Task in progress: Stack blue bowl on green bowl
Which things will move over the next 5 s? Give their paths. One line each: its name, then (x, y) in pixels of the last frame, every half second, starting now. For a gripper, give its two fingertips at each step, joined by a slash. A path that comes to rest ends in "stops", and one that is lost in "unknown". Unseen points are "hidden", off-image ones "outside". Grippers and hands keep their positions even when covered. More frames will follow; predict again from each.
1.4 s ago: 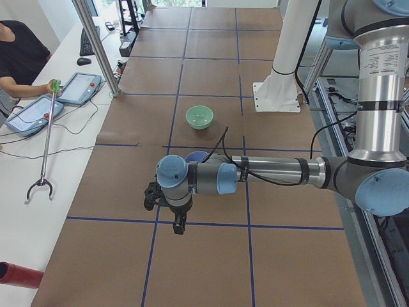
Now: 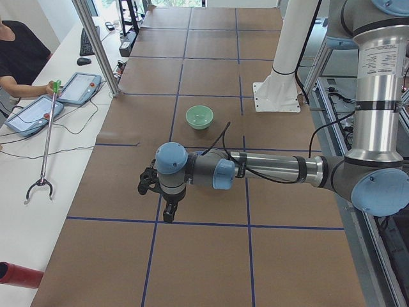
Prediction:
blue bowl: (199, 166) (199, 166) (199, 166) (199, 166) (199, 166) (199, 165) (200, 154) (200, 143) (201, 127) (200, 105) (198, 97)
robot gripper: (168, 222)/(172, 212) (182, 209)/(184, 199) (196, 196)/(196, 186) (204, 187)/(203, 178) (204, 186)/(203, 179) (204, 184)/(203, 178) (203, 171)/(203, 166) (203, 159)/(203, 153) (204, 141)/(203, 136) (205, 117)/(204, 113) (204, 107)/(203, 103)

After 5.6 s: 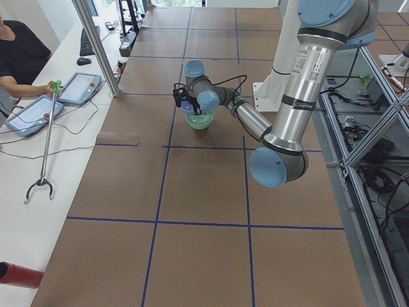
blue bowl: (194, 105) (197, 109) (199, 113) stops
robot gripper: (198, 115)/(197, 111) (201, 119)/(200, 115) (203, 122)/(202, 118) (204, 123)/(202, 117) (198, 126)/(197, 119) (184, 130)/(185, 123) (174, 145)/(177, 136) (177, 194)/(180, 183) (180, 219)/(183, 208) (184, 237)/(187, 226) (183, 235)/(185, 225)

